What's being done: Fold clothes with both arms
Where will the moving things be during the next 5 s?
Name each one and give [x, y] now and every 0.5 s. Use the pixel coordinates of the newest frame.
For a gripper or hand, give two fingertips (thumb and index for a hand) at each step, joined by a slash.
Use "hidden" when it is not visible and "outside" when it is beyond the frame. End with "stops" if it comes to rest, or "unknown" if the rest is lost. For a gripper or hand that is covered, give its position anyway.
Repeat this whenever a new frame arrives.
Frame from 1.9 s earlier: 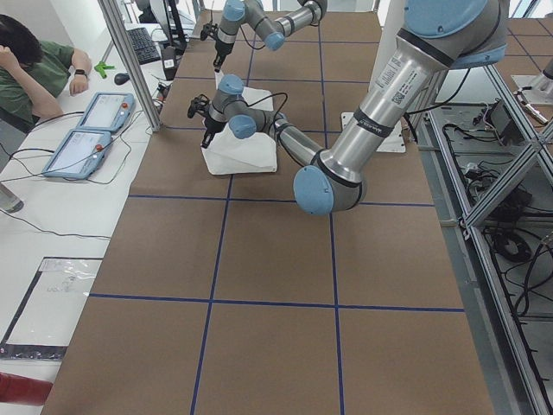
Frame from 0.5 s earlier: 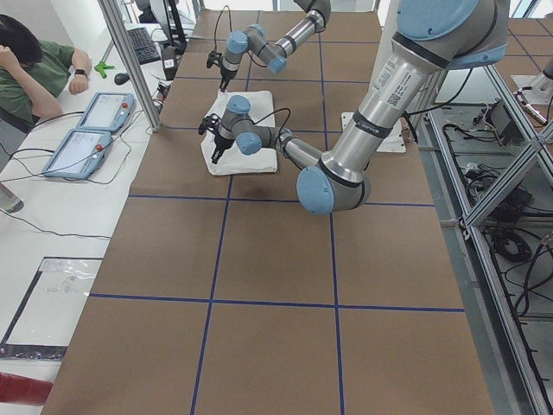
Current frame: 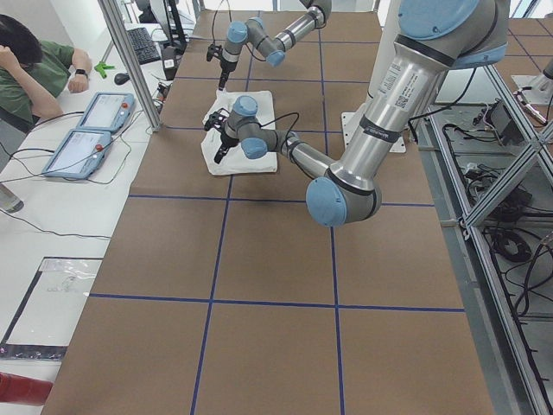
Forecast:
white shirt: [239, 132] [239, 132] [239, 132] [239, 132] [239, 132] [239, 132] [236, 136] [230, 145] [217, 157] [214, 160] [213, 161]
robot's left gripper: [217, 162]/[225, 151] [247, 166]/[256, 150] [264, 172]/[271, 156] [267, 174]/[274, 158] [270, 173]/[277, 158] [273, 168]/[273, 166] [270, 169]/[270, 168] [226, 190]/[226, 189] [171, 197]/[171, 196] [161, 188]/[167, 183] [166, 187]/[181, 173]
robot's right gripper: [221, 91]/[224, 81] [225, 87]/[228, 75] [225, 87]/[228, 75] [225, 87]/[228, 75] [225, 87]/[229, 76] [225, 87]/[229, 76] [225, 88]/[229, 76] [226, 88]/[229, 77] [226, 89]/[229, 77] [226, 93]/[230, 83] [216, 106]/[224, 97]

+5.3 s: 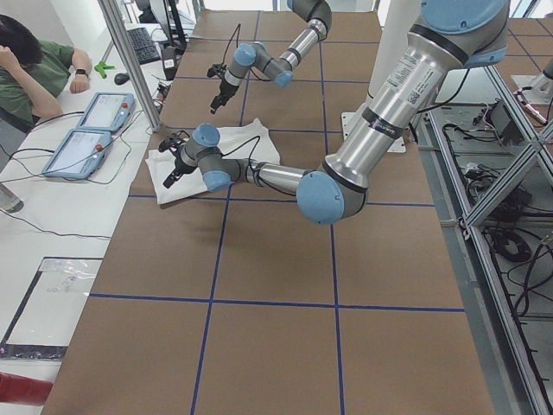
white shirt: [213, 161] [213, 161] [213, 161] [214, 160] [214, 160] [221, 152] [232, 139] [235, 137] [238, 134] stops
hand on the left: [7, 49]/[2, 46] [7, 49]/[2, 46] [7, 49]/[2, 46] [7, 49]/[2, 46] [7, 49]/[2, 46] [7, 49]/[2, 46] [8, 50]/[4, 48] [11, 52]/[13, 53] [15, 53]/[21, 59] [18, 55]/[27, 63] [19, 56]/[28, 64]
robot's right gripper: [212, 117]/[222, 110] [212, 128]/[222, 121] [215, 130]/[222, 124] [217, 132]/[223, 126] [220, 130]/[221, 129] [229, 120]/[230, 120] [253, 102]/[254, 102] [256, 102]/[259, 96] [240, 115]/[246, 102] [242, 123]/[246, 108] [248, 121]/[250, 105]

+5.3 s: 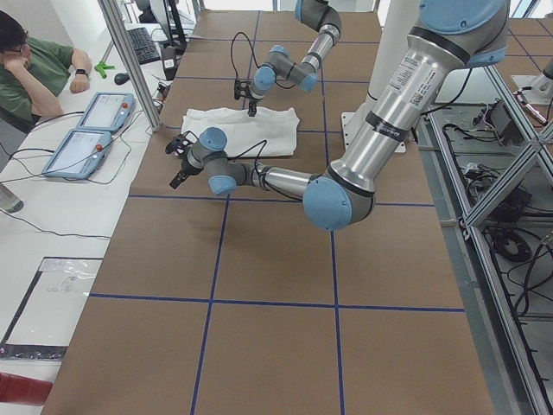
robot's left gripper: [174, 186]/[188, 172] [175, 187]/[189, 173] [177, 188]/[191, 174] [178, 188]/[192, 174] [178, 189]/[192, 174] [178, 188]/[192, 174] [179, 188]/[193, 174] [183, 189]/[197, 174] stops
robot's right gripper: [250, 114]/[250, 97] [256, 93]/[255, 77] [259, 96]/[260, 81] [271, 120]/[273, 106] [277, 126]/[277, 113] [280, 126]/[278, 116] [282, 127]/[281, 118] [282, 125]/[281, 121] [282, 113]/[282, 113] [291, 101]/[291, 101] [294, 107]/[293, 95]

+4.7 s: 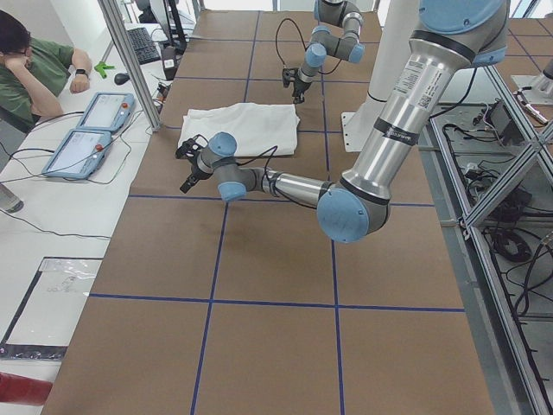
robot's left gripper: [184, 190]/[198, 175] [184, 189]/[199, 175] [185, 188]/[199, 173] [186, 182]/[200, 167] [189, 180]/[203, 165] [190, 181]/[204, 166] [191, 182]/[205, 167] [194, 183]/[209, 167] [199, 188]/[213, 172] [200, 192]/[213, 175] [201, 193]/[214, 176]
robot's right gripper: [294, 104]/[294, 99] [285, 104]/[284, 89] [252, 103]/[253, 88] [225, 110]/[228, 97] [220, 113]/[224, 100] [217, 105]/[219, 91] [213, 101]/[217, 87] [208, 111]/[214, 99] [208, 120]/[212, 108] [211, 121]/[212, 106] [213, 116]/[212, 101]

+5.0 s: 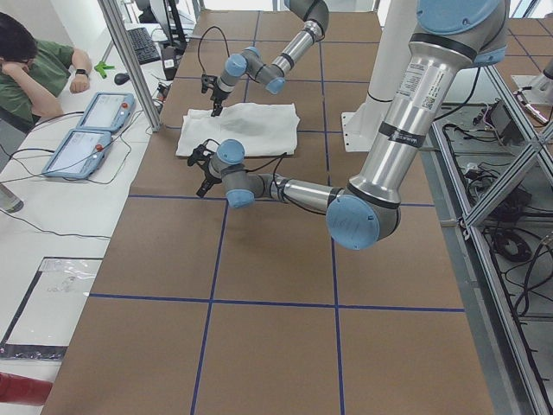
robot's left gripper: [201, 193]/[214, 176] [201, 193]/[214, 176] [201, 192]/[214, 176] [201, 191]/[214, 174] [210, 177]/[221, 158] [247, 160]/[256, 140] [283, 151]/[287, 132] [289, 152]/[292, 134] [287, 155]/[290, 139] [286, 156]/[288, 143] [286, 154]/[287, 145]
robot's right gripper: [213, 116]/[212, 101] [215, 117]/[215, 102] [218, 112]/[216, 97] [220, 92]/[216, 77] [226, 81]/[224, 69] [262, 77]/[263, 68] [287, 83]/[290, 77] stops

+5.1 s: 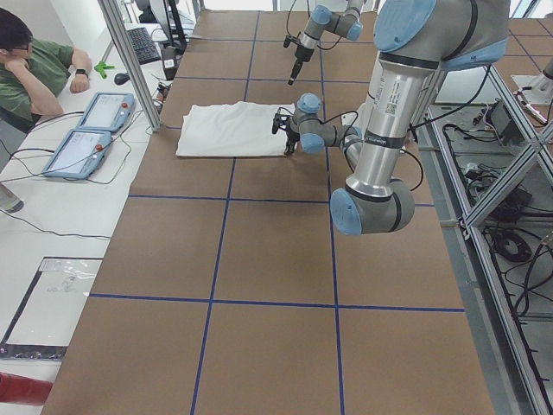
hand on the left: [17, 57]/[27, 65] [17, 58]/[26, 65] [16, 59]/[26, 65] [16, 59]/[26, 65] [16, 60]/[26, 65] [16, 60]/[26, 65] [16, 59]/[25, 63] [17, 57]/[27, 62] [20, 56]/[31, 62] [45, 62]/[55, 70] [84, 73]/[93, 84]
robot's right gripper: [289, 86]/[292, 79] [290, 86]/[292, 79] [289, 87]/[292, 80] [290, 93]/[296, 88] [286, 107]/[296, 103] [286, 112]/[297, 109] [285, 116]/[296, 112] [287, 116]/[294, 114] [288, 116]/[293, 114] [288, 117]/[299, 112] [289, 119]/[299, 114]

